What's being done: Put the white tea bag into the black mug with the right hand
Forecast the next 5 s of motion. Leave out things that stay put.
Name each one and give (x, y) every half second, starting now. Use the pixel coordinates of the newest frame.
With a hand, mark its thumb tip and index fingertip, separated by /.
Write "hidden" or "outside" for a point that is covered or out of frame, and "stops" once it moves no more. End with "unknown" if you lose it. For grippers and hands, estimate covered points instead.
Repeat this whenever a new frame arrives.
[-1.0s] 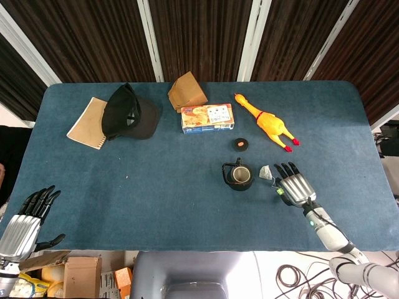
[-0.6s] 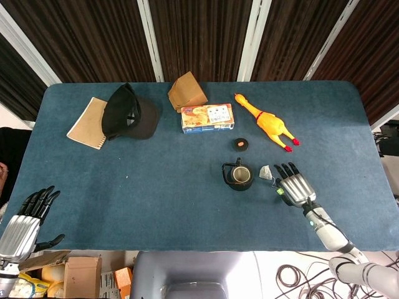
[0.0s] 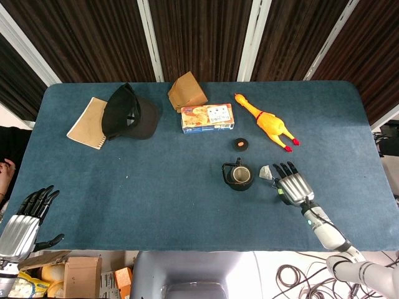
white tea bag: (266, 173) (266, 173) (266, 173) (266, 173) (265, 182) (263, 180) (247, 176) (249, 174) (248, 172) (240, 174) (241, 174)
right robot hand: (277, 188)/(276, 183) (281, 189)/(279, 183) (283, 187)/(281, 182) (281, 178)/(280, 174) (277, 170)/(276, 166) (270, 165)/(269, 161) (260, 160)/(259, 156) (254, 157)/(253, 154) (250, 158)/(249, 154) (246, 163)/(244, 158) (255, 174)/(252, 168)

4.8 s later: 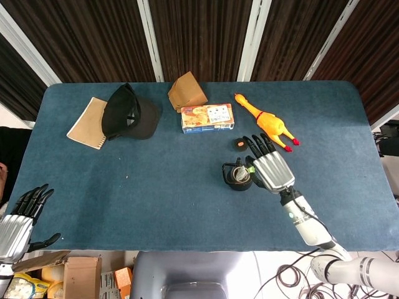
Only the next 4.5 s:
right robot hand: (251, 170)/(248, 165) (260, 180)/(257, 171) (265, 185)/(260, 173) (261, 183)/(253, 167) (257, 183)/(246, 166) (253, 185)/(242, 172) (252, 185)/(242, 174) (255, 184)/(244, 171) (276, 188)/(267, 166) (303, 195)/(300, 163)

